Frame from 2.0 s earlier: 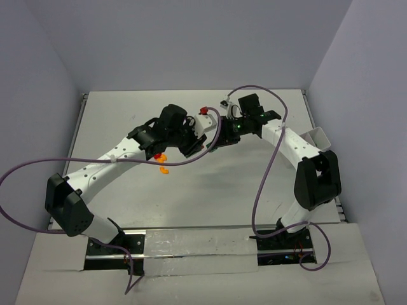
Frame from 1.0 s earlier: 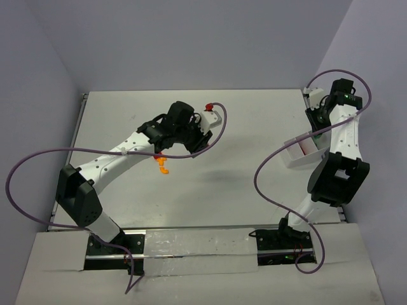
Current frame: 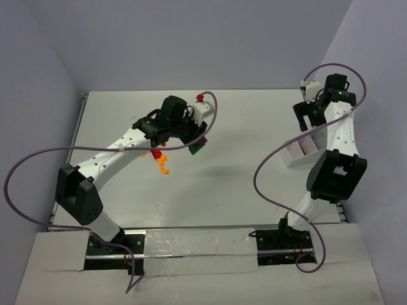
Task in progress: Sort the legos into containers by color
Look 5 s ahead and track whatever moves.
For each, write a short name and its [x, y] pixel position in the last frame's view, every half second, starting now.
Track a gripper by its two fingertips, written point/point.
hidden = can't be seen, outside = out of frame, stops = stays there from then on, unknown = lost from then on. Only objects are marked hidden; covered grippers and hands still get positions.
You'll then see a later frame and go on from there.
green lego brick: [196, 147] [183, 118] [180, 106] [187, 106] [198, 113] [248, 125] [319, 133] [322, 135] [323, 135] hidden hidden
red square lego brick: [203, 140] [183, 109] [177, 96] [183, 96] [181, 93] [180, 96] [187, 113] [187, 113] [187, 112] [189, 117] [192, 124]
robot's left gripper: [200, 137]/[204, 142] [169, 102]/[175, 99] [173, 95]/[179, 92] [179, 98]/[185, 95] [180, 98]/[186, 95] [177, 97]/[183, 97] [183, 112]/[189, 113] [183, 113]/[188, 114] [183, 111]/[188, 112] [185, 114]/[190, 114] [193, 126]/[193, 124]
robot's right gripper: [301, 129]/[321, 122] [222, 107]/[239, 104] [183, 109]/[198, 107] [181, 105]/[191, 103] [186, 106]/[189, 105] [249, 117]/[252, 116] [318, 133]/[321, 132] [318, 135]/[321, 134] [316, 136]/[324, 133] [303, 125]/[322, 117] [217, 121]/[231, 104]

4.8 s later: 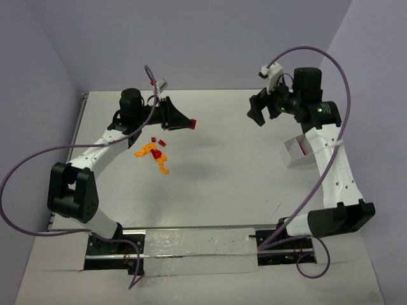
robot's left gripper: [192, 124]/[193, 122] [192, 127]/[192, 124] [193, 128]/[193, 125] [195, 130]/[195, 126] [195, 127]/[195, 123] [179, 121]/[185, 113] [163, 111]/[180, 112] [160, 112]/[177, 114] [159, 114]/[177, 116] [151, 118]/[170, 121] [146, 134]/[160, 136]
robot's right gripper: [249, 113]/[266, 98] [199, 136]/[208, 117] [191, 133]/[200, 113] [189, 131]/[194, 119] [192, 131]/[196, 123] [236, 116]/[242, 109] [306, 142]/[313, 137] [307, 148]/[315, 144] [305, 149]/[315, 144] [299, 145]/[313, 138] [255, 129]/[273, 120]

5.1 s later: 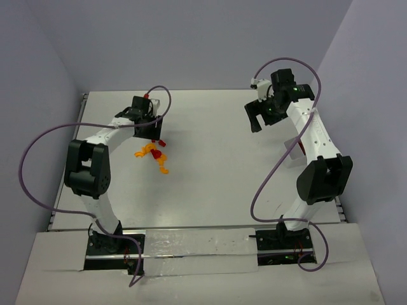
tiny red lego piece: [153, 140] [153, 140] [153, 140] [152, 139] [164, 112] [174, 93] [180, 93] hidden hidden hidden hidden
robot's left gripper: [146, 136]/[159, 138] [146, 132]/[155, 133] [149, 137]/[156, 137] [153, 138]/[154, 138] [161, 101]/[162, 101] [179, 93]/[179, 92] [184, 91]/[185, 90] [184, 91]/[185, 90] [186, 93]/[186, 92] [187, 95]/[187, 94] [163, 105]/[175, 95]
robot's right gripper: [252, 131]/[271, 122] [248, 134]/[266, 127] [247, 134]/[265, 126] [244, 135]/[262, 127] [220, 114]/[236, 110] [179, 103]/[195, 95] [181, 100]/[198, 94] [180, 100]/[193, 95] [179, 100]/[191, 96] [183, 100]/[188, 98] [201, 109]/[205, 107]

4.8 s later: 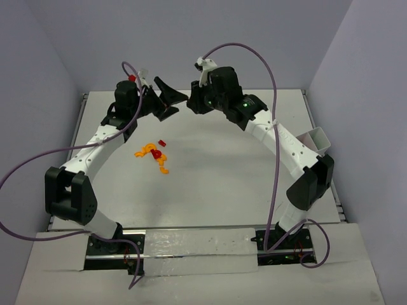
small red rectangular lego: [162, 143] [162, 143] [162, 143] [162, 143] [162, 143] [162, 143] [162, 143] [162, 143] [164, 143] [172, 140] [188, 131]
robot's left gripper: [178, 108]/[186, 96] [146, 110]/[164, 106] [147, 120]/[166, 120] [145, 121]/[164, 123] [145, 122]/[164, 123] [156, 131]/[172, 134] [158, 141]/[173, 141] [158, 143]/[172, 142] [163, 144]/[170, 143] [168, 143]/[170, 143] [194, 115]/[195, 115]
robot's right gripper: [188, 104]/[192, 102] [257, 115]/[261, 114] [294, 137]/[298, 136] [303, 145]/[307, 143] [305, 145]/[313, 142] [293, 135]/[309, 131] [270, 133]/[290, 127] [268, 136]/[288, 131] [267, 136]/[287, 131] [252, 135]/[271, 129] [216, 131]/[230, 121]

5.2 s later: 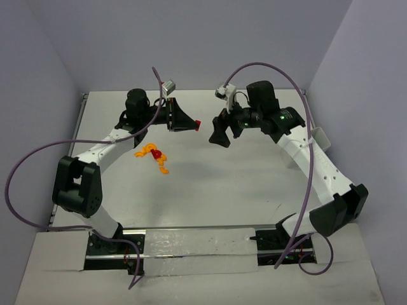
robot's left gripper: [198, 126]/[198, 125] [200, 131]/[200, 130] [202, 134]/[203, 133] [203, 134]/[203, 133] [202, 135]/[203, 130] [175, 117]/[185, 111] [160, 116]/[178, 114] [159, 118]/[177, 117] [159, 118]/[177, 117] [159, 118]/[177, 116] [158, 121]/[175, 122]
robot's right gripper: [210, 139]/[221, 122] [202, 142]/[210, 121] [198, 141]/[205, 120] [199, 137]/[203, 124] [200, 136]/[203, 128] [231, 137]/[235, 130] [282, 140]/[289, 135] [297, 144]/[304, 140] [302, 143]/[309, 138] [301, 142]/[312, 136] [293, 135]/[307, 127]

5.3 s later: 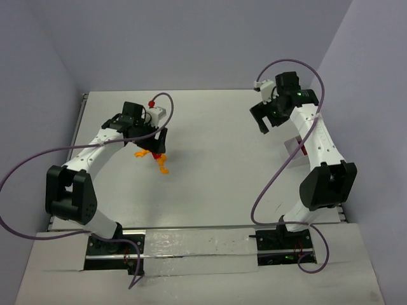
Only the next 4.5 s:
robot's left gripper: [151, 145]/[165, 151] [149, 152]/[156, 159] [149, 148]/[153, 162] [155, 139]/[154, 155] [157, 147]/[154, 160] [156, 151]/[155, 158] [156, 156]/[155, 159] [167, 147]/[166, 150] [191, 160]/[190, 164] [199, 162]/[199, 166]
robot's right gripper: [262, 130]/[280, 119] [247, 139]/[264, 129] [247, 140]/[264, 130] [248, 140]/[265, 130] [248, 140]/[265, 130] [248, 142]/[265, 132] [247, 142]/[264, 132] [235, 140]/[251, 133] [217, 143]/[226, 141] [205, 155]/[211, 154]

